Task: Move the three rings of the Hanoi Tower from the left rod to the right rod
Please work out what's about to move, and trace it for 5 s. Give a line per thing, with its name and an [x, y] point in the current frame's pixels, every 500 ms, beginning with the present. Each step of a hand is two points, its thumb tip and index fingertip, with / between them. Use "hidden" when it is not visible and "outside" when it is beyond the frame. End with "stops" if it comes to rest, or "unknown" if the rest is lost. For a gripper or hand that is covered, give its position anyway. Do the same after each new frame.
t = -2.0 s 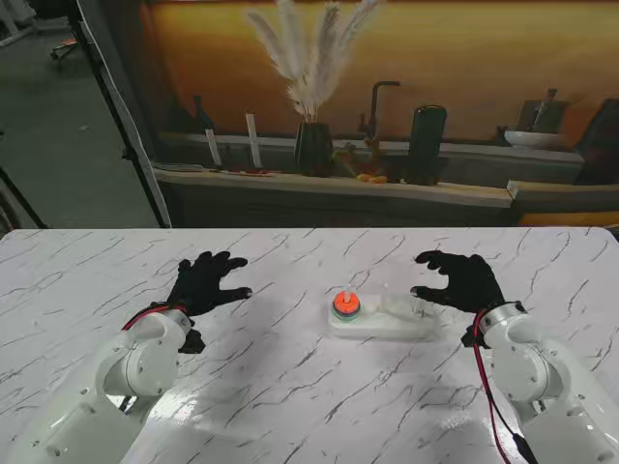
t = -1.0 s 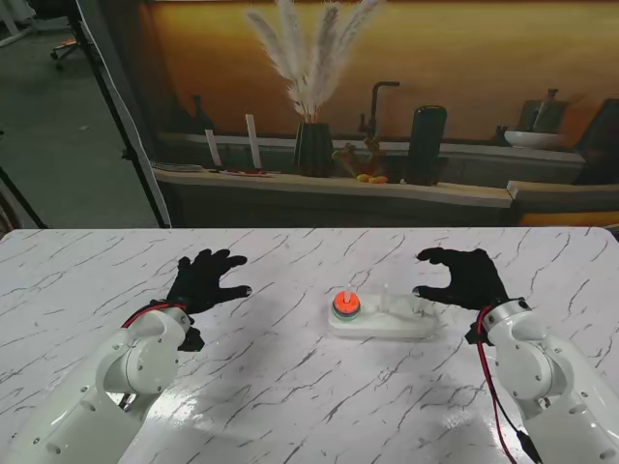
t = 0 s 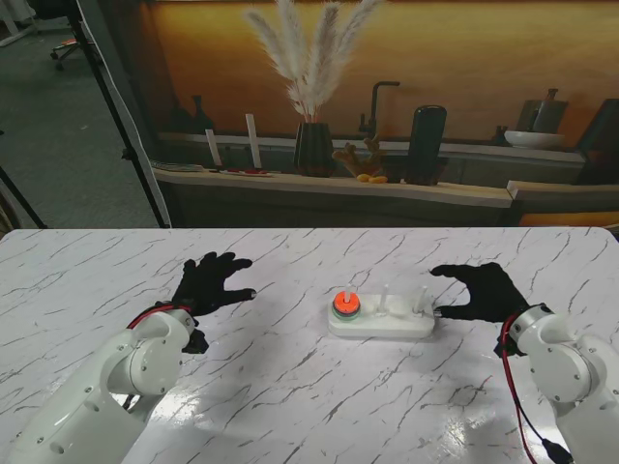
white three-rod Hanoi base: [381, 315] [381, 315] [381, 315] [381, 315] [381, 316] [380, 317] [380, 317] [375, 314] [362, 314] [344, 312] [331, 314]
orange ring: [346, 303] [346, 303] [346, 303] [346, 303] [346, 304] [346, 304] [346, 304] [342, 305] [329, 304] [309, 302] [296, 304]
dark blue ring: [346, 305] [346, 305] [346, 305] [346, 306] [346, 307] [346, 307] [346, 306] [342, 308] [329, 306] [309, 304] [296, 306]
mint green ring: [345, 308] [345, 308] [345, 308] [345, 309] [345, 309] [345, 310] [345, 309] [341, 311] [329, 309] [309, 307] [297, 309]
left black-gloved robot hand: [253, 294]/[251, 263] [254, 297]/[250, 266] [253, 299]/[249, 268] [251, 300]/[248, 269] [250, 300]/[247, 269] [250, 300]/[246, 269] [250, 300]/[247, 270] [250, 301]/[246, 271] [249, 301]/[245, 271] [246, 300]/[242, 270] [245, 299]/[240, 269]
right black-gloved robot hand: [436, 312]/[432, 273] [431, 320]/[422, 281] [424, 322]/[414, 281] [419, 326]/[409, 283] [416, 332]/[404, 288] [413, 337]/[399, 292] [415, 338]/[399, 293] [417, 333]/[394, 288] [402, 333]/[383, 289] [383, 331]/[368, 287] [370, 332]/[355, 289]

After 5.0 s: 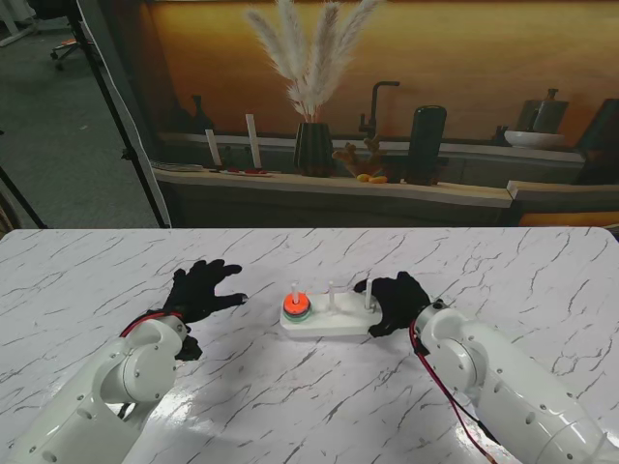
left black-gloved robot hand: [245, 299]/[240, 269] [244, 299]/[239, 269] [244, 299]/[239, 270] [248, 301]/[243, 270] [263, 306]/[260, 269] [275, 316]/[277, 278] [279, 321]/[284, 282] [282, 324]/[289, 285] [284, 328]/[293, 289] [285, 324]/[293, 289] [285, 321]/[292, 288]
right black-gloved robot hand: [370, 332]/[355, 289] [369, 335]/[353, 291] [367, 338]/[350, 293] [371, 333]/[356, 286] [390, 307]/[386, 254] [410, 292]/[413, 241] [415, 291]/[420, 242] [416, 291]/[422, 243] stops

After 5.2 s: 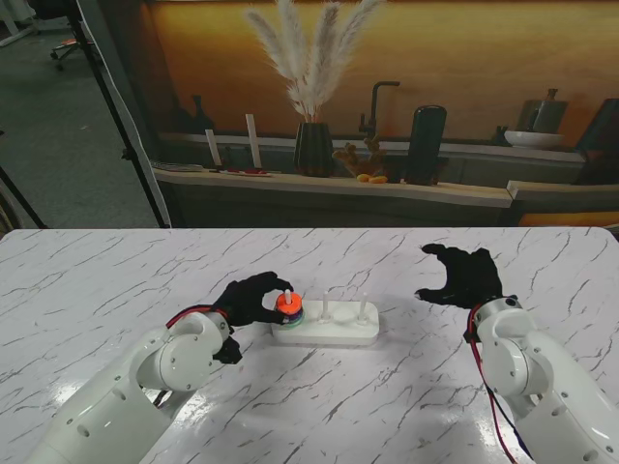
orange ring: [288, 304] [288, 294] [289, 284] [302, 281] [326, 279] [345, 279] [353, 281] [359, 285] [363, 289] [364, 294] [363, 303]
left black-gloved robot hand: [285, 320]/[292, 288] [285, 310]/[292, 279] [286, 302]/[293, 271] [298, 298]/[306, 267] [321, 297]/[330, 266] [340, 296]/[350, 266] [348, 297]/[358, 268] [353, 301]/[363, 272] [358, 305]/[368, 276] [359, 309]/[369, 278] [357, 313]/[369, 277]
right black-gloved robot hand: [417, 294]/[423, 248] [417, 295]/[423, 251] [417, 297]/[423, 253] [419, 299]/[425, 255] [426, 302]/[433, 257] [431, 305]/[438, 262] [435, 306]/[439, 263] [440, 307]/[441, 263] [442, 309]/[445, 265] stops

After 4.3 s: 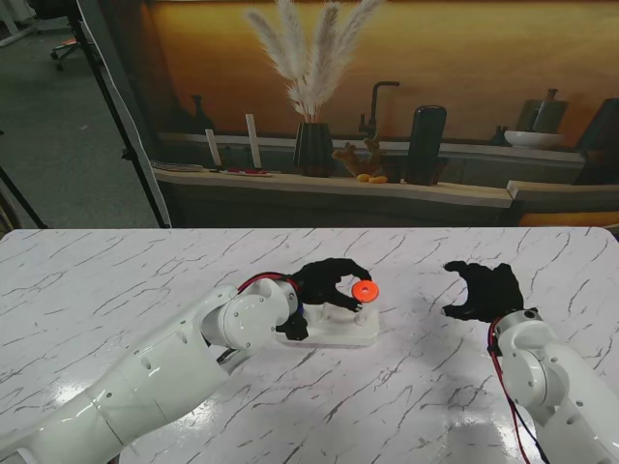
orange ring: [365, 291] [363, 300] [362, 309] [361, 316] stops
left black-gloved robot hand: [360, 307]/[369, 278] [358, 311]/[369, 277] [356, 315]/[369, 276] [352, 315]/[366, 272] [336, 305]/[349, 257] [304, 307]/[313, 261] [286, 321]/[294, 277] [282, 331]/[290, 288] [283, 329]/[291, 291] [284, 326]/[294, 293] [284, 322]/[293, 289]

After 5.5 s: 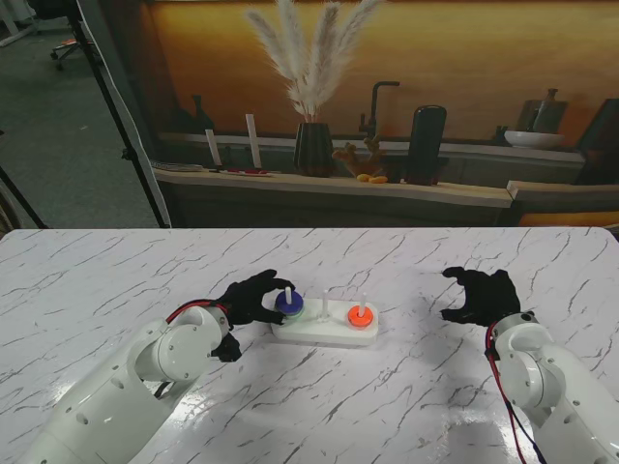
dark blue ring: [289, 304] [289, 303] [288, 297] [290, 288] [294, 280] [307, 277] [319, 281] [322, 285] [324, 287] [326, 290] [325, 296]
left black-gloved robot hand: [284, 319]/[293, 287] [285, 318]/[293, 287] [285, 314]/[292, 282] [287, 306]/[294, 273] [291, 299]/[298, 265] [304, 296]/[312, 263] [315, 298]/[324, 265] [317, 304]/[326, 272] [319, 305]/[328, 273] [320, 309]/[330, 277] [319, 314]/[327, 277]

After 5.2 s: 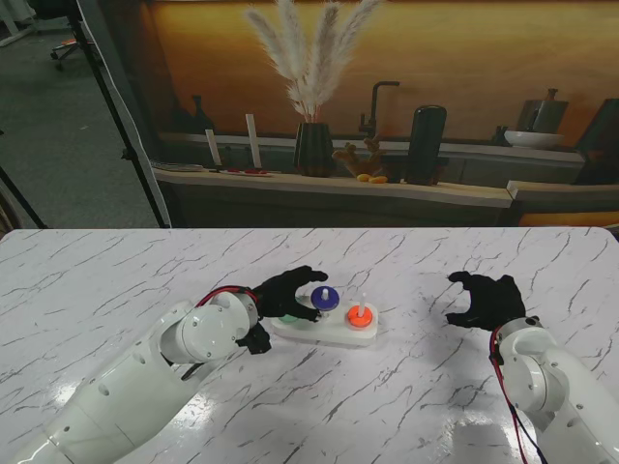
dark blue ring: [325, 299] [324, 311] stops
left black-gloved robot hand: [318, 316]/[326, 276] [316, 313]/[321, 266] [299, 301]/[301, 255] [272, 293]/[270, 249] [261, 293]/[256, 251] [255, 293]/[249, 250] [253, 295]/[247, 253] stops
right black-gloved robot hand: [447, 317]/[449, 277] [446, 317]/[448, 278] [435, 317]/[435, 277] [406, 318]/[401, 276] [383, 326]/[372, 283] [373, 333]/[358, 291] [368, 333]/[351, 295] [368, 329]/[352, 299] stops

